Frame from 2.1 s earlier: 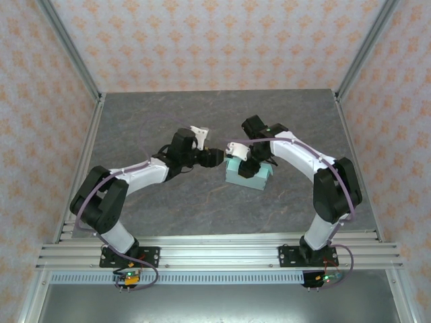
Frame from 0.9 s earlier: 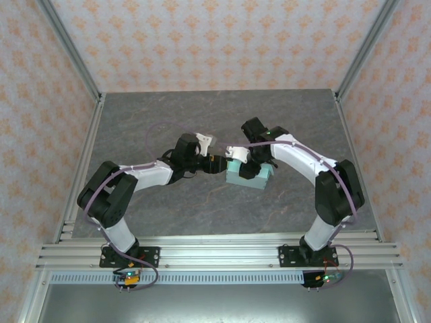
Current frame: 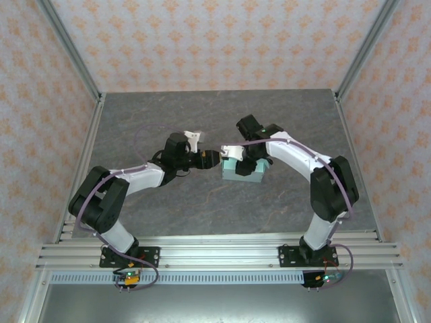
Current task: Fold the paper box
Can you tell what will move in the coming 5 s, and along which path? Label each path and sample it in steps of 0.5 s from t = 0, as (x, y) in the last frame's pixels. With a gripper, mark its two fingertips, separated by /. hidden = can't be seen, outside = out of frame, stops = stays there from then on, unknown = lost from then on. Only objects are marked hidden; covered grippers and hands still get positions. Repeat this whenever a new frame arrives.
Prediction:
mint green paper box: (244, 168) (245, 168) (245, 168) (247, 168) (247, 168) (249, 168) stops
robot's left gripper: (210, 156)/(221, 156) (212, 159)/(223, 160) (213, 164)/(223, 164) (212, 163)/(223, 163) (216, 161)/(226, 160) (218, 162)/(228, 161) (219, 164)/(229, 163) stops

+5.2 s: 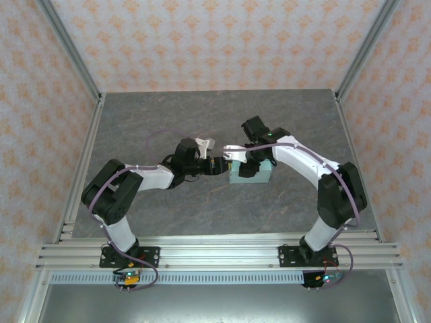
mint green paper box: (251, 170) (248, 166) (244, 162) (245, 162) (246, 164) (246, 166) (246, 167) (246, 166) stops
robot's left gripper: (220, 165)/(230, 165) (219, 164)/(229, 163) (212, 156)/(222, 154) (198, 148)/(215, 154) (221, 153)/(228, 173) (228, 158)/(233, 174) (231, 163)/(233, 174) (232, 161)/(234, 171) (228, 160)/(231, 169) stops
robot's right gripper: (240, 172)/(241, 160) (239, 170)/(239, 160) (235, 164)/(235, 155) (235, 163)/(235, 155) (235, 165)/(235, 158) (235, 166)/(235, 159) (237, 173)/(237, 160) (245, 163)/(254, 146) (267, 150)/(279, 150) (263, 158)/(272, 156) (261, 156)/(265, 155)

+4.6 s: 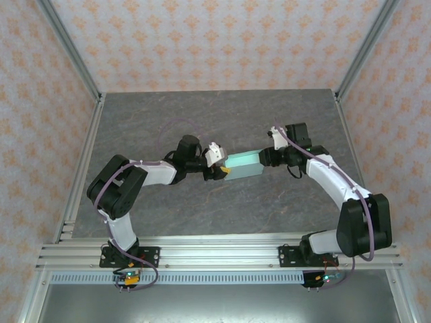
mint green paper box: (244, 165) (244, 165) (244, 164) (243, 165) (243, 164) (243, 164) (241, 161) (239, 159) stops
robot's left gripper: (228, 161)/(230, 170) (228, 161)/(230, 170) (228, 161)/(230, 170) (228, 161)/(230, 170) (228, 161)/(230, 170) (228, 160)/(230, 170) (226, 156)/(230, 168) (211, 149)/(224, 167) (212, 142)/(225, 156) (214, 138)/(225, 146) (213, 144)/(221, 150)
robot's right gripper: (261, 157)/(269, 155) (262, 156)/(265, 155) (263, 156)/(265, 156) (258, 159)/(272, 156) (263, 155)/(271, 154) (263, 152)/(265, 152) (261, 152)/(261, 152) stops

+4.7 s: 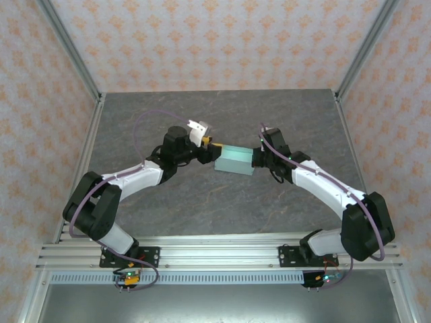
mint green paper box: (235, 159) (236, 160) (236, 160) (237, 160) (238, 161) (239, 161) (242, 163) (247, 167) (248, 166) stops
robot's left gripper: (212, 139)/(222, 146) (214, 145)/(221, 150) (216, 147)/(222, 152) (217, 152)/(219, 154) (219, 153)/(220, 153) (220, 153)/(222, 154) (223, 154)/(224, 154) (226, 156)/(227, 157) stops
robot's right gripper: (259, 154)/(259, 154) (259, 154)/(259, 154) (259, 154)/(259, 154) (259, 153)/(260, 153) (259, 153)/(259, 153) (260, 153)/(260, 153) (259, 154)/(264, 155) (254, 154)/(269, 156) (261, 147)/(287, 150) (252, 171)/(275, 164) (250, 182)/(257, 157)

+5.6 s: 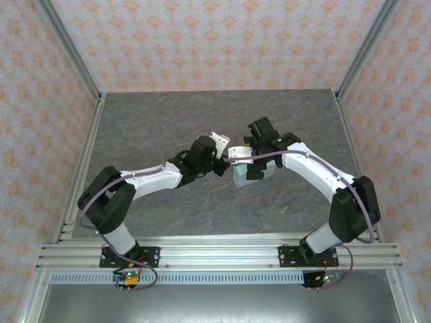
robot's left gripper: (229, 158)/(230, 159) (232, 158)/(233, 158) (231, 158)/(233, 159) (231, 158)/(232, 159) (230, 158)/(231, 159) (233, 159)/(234, 160) (232, 155)/(234, 156) (235, 153)/(238, 154) (220, 150)/(229, 155) (223, 145)/(228, 148) (225, 140)/(230, 142)
robot's right gripper: (247, 173)/(246, 148) (251, 176)/(248, 151) (250, 169)/(247, 145) (249, 172)/(245, 149) (248, 170)/(247, 154) (249, 171)/(248, 156) (247, 166)/(248, 158) (245, 160)/(249, 153) stops

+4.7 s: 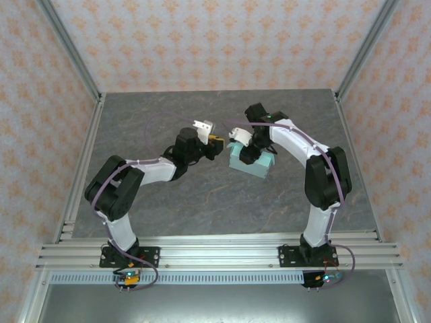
mint green paper box: (251, 160) (251, 161) (252, 161) (252, 161) (250, 162) (248, 166) (248, 170) (251, 176) (249, 174) (247, 172) (245, 172)
robot's left gripper: (218, 139)/(224, 141) (226, 142)/(231, 145) (227, 145)/(232, 148) (227, 147)/(232, 150) (217, 151)/(227, 157) (222, 156)/(229, 170) (229, 162)/(232, 173) (233, 168)/(235, 177) (232, 167)/(234, 175) (227, 166)/(230, 173) (227, 166)/(230, 173)
robot's right gripper: (244, 160)/(248, 154) (244, 161)/(248, 154) (244, 161)/(248, 154) (245, 165)/(248, 155) (245, 165)/(246, 155) (242, 171)/(242, 162) (242, 175)/(241, 166) (243, 181)/(243, 164) (260, 161)/(273, 151) (263, 169)/(273, 163) (265, 160)/(269, 157)

